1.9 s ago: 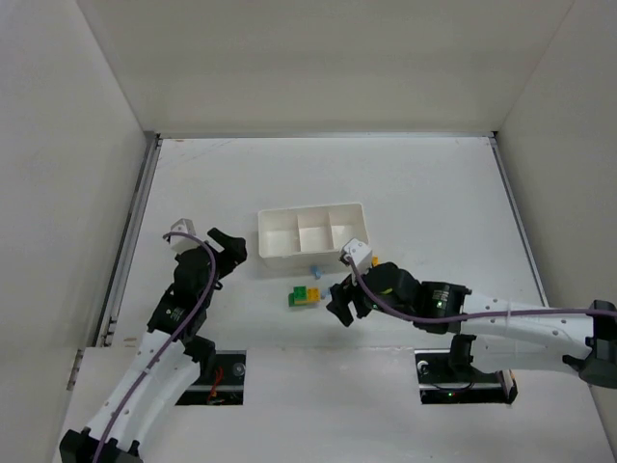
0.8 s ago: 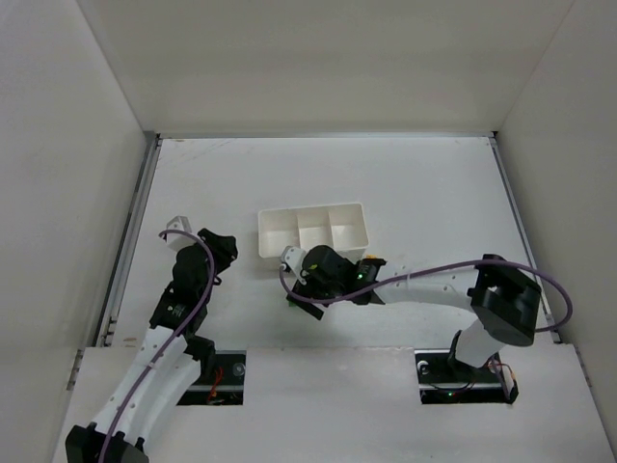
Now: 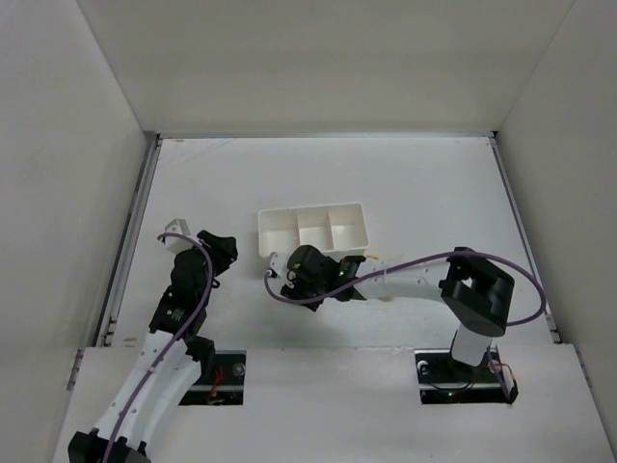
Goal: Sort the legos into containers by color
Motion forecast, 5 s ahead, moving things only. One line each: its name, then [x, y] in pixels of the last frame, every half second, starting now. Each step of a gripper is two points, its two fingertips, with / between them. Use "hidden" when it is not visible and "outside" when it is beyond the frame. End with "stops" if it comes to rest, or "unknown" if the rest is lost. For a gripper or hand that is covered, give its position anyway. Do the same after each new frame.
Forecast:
green rounded brick: hidden [286, 271] [297, 237] [300, 218] [296, 209] [295, 207] [300, 209] [299, 210] [317, 214] hidden hidden
yellow rectangular brick: hidden [295, 275] [307, 245] [312, 228] [309, 221] [307, 220] [312, 222] [333, 213] [339, 224] [343, 228] [344, 229]
green square brick: hidden hidden [316, 223] [319, 216] [316, 210] [314, 209] [320, 211] [341, 204] [348, 215] [351, 219] [350, 220]
robot's left gripper: [220, 246]/[232, 238] [228, 243]/[240, 235] [272, 228]/[288, 222] [287, 216]/[300, 213] [292, 215]/[302, 212] [293, 211]/[300, 209] [296, 212]/[302, 210] [293, 212]/[300, 210] [311, 218]/[322, 217] [307, 223]/[325, 221] [321, 245]/[338, 247]
robot's right gripper: [300, 303]/[304, 292] [295, 277]/[301, 267] [307, 236]/[315, 232] [309, 226]/[314, 227] [303, 215]/[305, 219] [304, 214]/[303, 219] [310, 215]/[309, 220] [331, 206]/[331, 210] [335, 219]/[342, 220] [341, 223]/[349, 223] [341, 223]/[349, 226]

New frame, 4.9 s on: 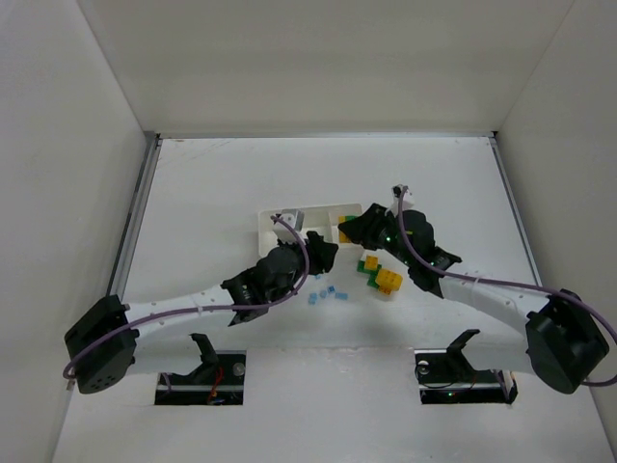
yellow rectangular brick: [344, 230] [340, 227] [335, 227] [328, 229] [324, 231] [323, 233] [322, 234] [302, 224] [277, 226] hidden hidden
green square brick: [351, 221] [348, 218] [344, 220] [336, 226] [332, 227] [332, 229] [330, 230] [338, 225] [336, 227] [320, 232] [313, 244]
robot's left gripper: [320, 242]/[336, 244] [328, 242]/[348, 246] [331, 234]/[343, 235] [329, 236]/[337, 237] [322, 240]/[330, 241] [322, 241]/[330, 242] [320, 242]/[328, 243] [301, 231]/[309, 231] [273, 235]/[282, 234] [265, 231]/[280, 229] [271, 236]/[285, 234]
robot's right gripper: [340, 224]/[348, 226] [336, 222]/[343, 225] [331, 223]/[338, 227] [331, 224]/[341, 229] [330, 225]/[342, 231] [330, 227]/[339, 231] [327, 228]/[333, 230] [339, 218]/[344, 221] [337, 225]/[342, 227] [317, 227]/[324, 229] [349, 226]/[353, 226]

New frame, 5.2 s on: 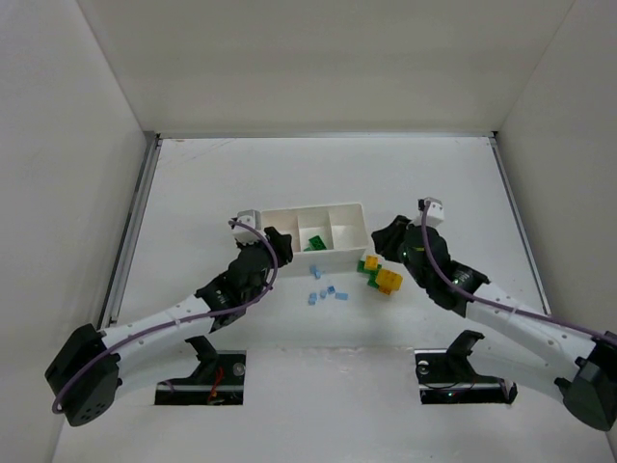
yellow oval brick: [389, 280] hidden hidden hidden hidden hidden [379, 260] [359, 239] [343, 236] [339, 239] [336, 242]
yellow stepped brick: [384, 287] hidden hidden [384, 288] [385, 291] hidden [371, 264] [347, 240] [330, 237] [326, 240] [323, 244]
green rectangular brick: [375, 279] [375, 279] hidden hidden hidden hidden [373, 256] [345, 232] [327, 230] [320, 233] [319, 237]
robot's left gripper: [274, 236]/[288, 234] [276, 233]/[291, 232] [277, 233]/[291, 231] [277, 233]/[291, 231] [277, 233]/[291, 231] [276, 233]/[290, 231] [287, 240]/[303, 240] [306, 249]/[327, 253] [293, 233]/[311, 230] [300, 234]/[314, 231] [307, 230]/[316, 228]
robot's right gripper: [372, 233]/[381, 235] [364, 282]/[395, 269] [370, 281]/[399, 265] [367, 283]/[391, 271] [370, 291]/[392, 283] [377, 286]/[389, 283] [377, 261]/[388, 259] [348, 237]/[357, 237] [336, 232]/[342, 233] [332, 235]/[336, 236] [327, 242]/[331, 243]

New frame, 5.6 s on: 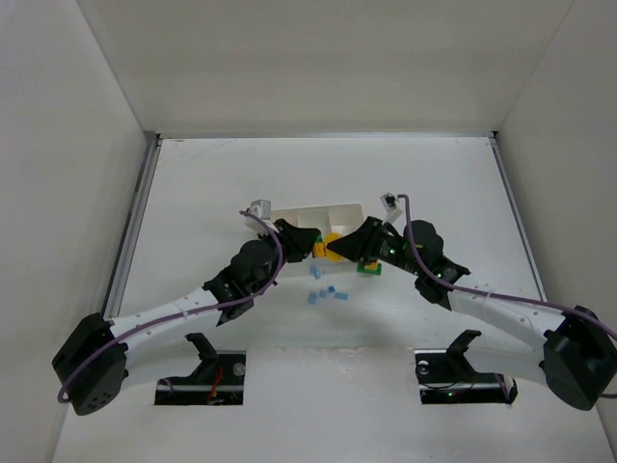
yellow oval brick: [334, 247] [328, 240] [312, 238] [288, 246] [287, 246] hidden hidden hidden hidden [287, 246] [287, 246]
yellow stepped brick: [319, 249] [300, 242] [282, 239] [271, 247] [280, 254] [290, 255] [289, 255] [289, 254] [293, 251] [299, 247] [281, 233]
green rectangular brick: [317, 242] [294, 233] [273, 231] [262, 240] [273, 249] [284, 247] [286, 247] [286, 248] [282, 248] [275, 249] [254, 240]
robot's left gripper: [311, 229]/[316, 228] [304, 227]/[309, 226] [254, 219]/[258, 217] [255, 229]/[260, 228] [268, 236]/[272, 235] [278, 236]/[282, 235] [282, 238]/[286, 236] [282, 240]/[286, 238] [281, 237]/[286, 236] [267, 234]/[271, 232] [243, 225]/[247, 223]
robot's right gripper: [328, 244]/[333, 245] [335, 238]/[340, 239] [291, 232]/[299, 232] [283, 225]/[300, 226] [290, 265]/[310, 254] [280, 273]/[300, 261] [277, 267]/[297, 256] [281, 261]/[297, 254] [285, 256]/[300, 250] [293, 250]/[308, 244] [274, 234]/[292, 230]

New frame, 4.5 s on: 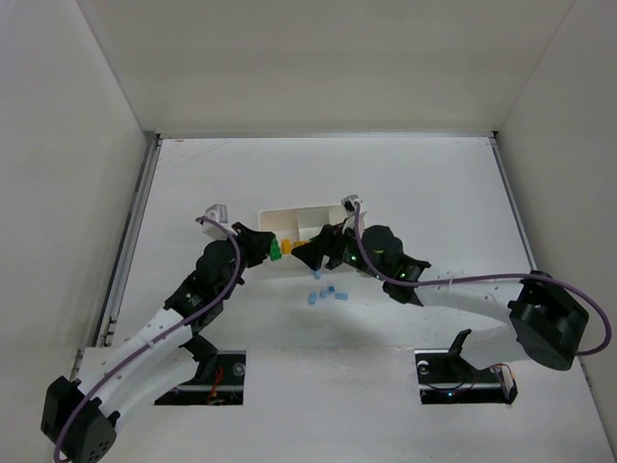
yellow stepped brick: [300, 247] [279, 232] [291, 243] [293, 246] [293, 246] [293, 246] hidden hidden hidden hidden hidden
green rectangular brick: [274, 249] [252, 239] [263, 237] [298, 232] [310, 230] stops
green flat plate: hidden hidden [369, 268] [369, 268] [369, 268] [369, 268] [369, 268] [364, 262] [346, 249] [338, 246] [338, 243]
small yellow square brick: hidden hidden hidden [371, 261] [371, 261] hidden hidden hidden hidden [346, 243] [350, 239]
robot's left gripper: [266, 234]/[270, 232] [242, 225]/[247, 223] [252, 224]/[257, 223] [298, 215]/[303, 214] [307, 207]/[320, 206] [303, 216]/[317, 216] [293, 229]/[306, 228] [304, 242]/[315, 242] [323, 246]/[334, 247] [321, 243]/[331, 244] [330, 241]/[335, 240]
robot's right gripper: [293, 249]/[308, 244] [272, 230]/[292, 227] [291, 218]/[306, 217] [359, 234]/[368, 235] [369, 253]/[390, 257] [362, 258]/[380, 259] [363, 263]/[377, 263] [362, 259]/[373, 259] [342, 246]/[353, 245] [334, 243]/[344, 242] [340, 242]/[349, 242]

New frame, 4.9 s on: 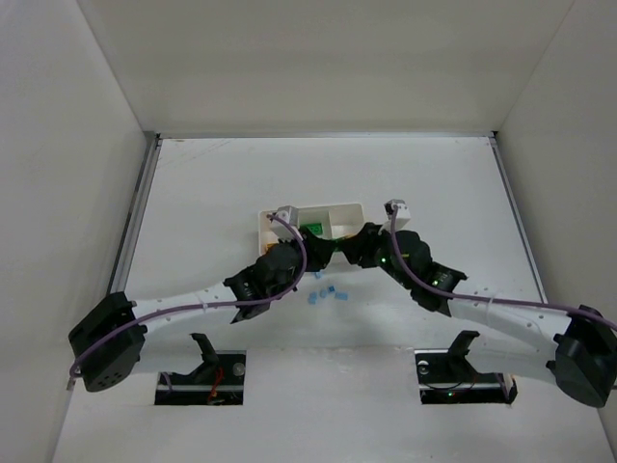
green flat plate: [338, 244] [330, 237] [315, 231] [315, 229] stops
small yellow square brick: [348, 240] [358, 231] [362, 228] [353, 232] [349, 228] [350, 224] [347, 222] [342, 223] stops
small green brick: [342, 242] [352, 233] [354, 230] [345, 233] [342, 230] [342, 226] [340, 223] [335, 222] stops
robot's left gripper: [329, 241]/[334, 241] [318, 236]/[322, 235] [306, 226]/[315, 224] [308, 229]/[323, 226] [319, 242]/[329, 234] [326, 233]/[332, 225] stops
robot's right gripper: [339, 242]/[348, 242] [353, 226]/[359, 227] [348, 230]/[354, 231] [343, 233]/[349, 235] [342, 224]/[346, 227] [342, 217]/[344, 222] [335, 219]/[336, 225] [331, 218]/[331, 224] [330, 216]/[330, 225] [339, 215]/[339, 225] [341, 218]/[341, 222]

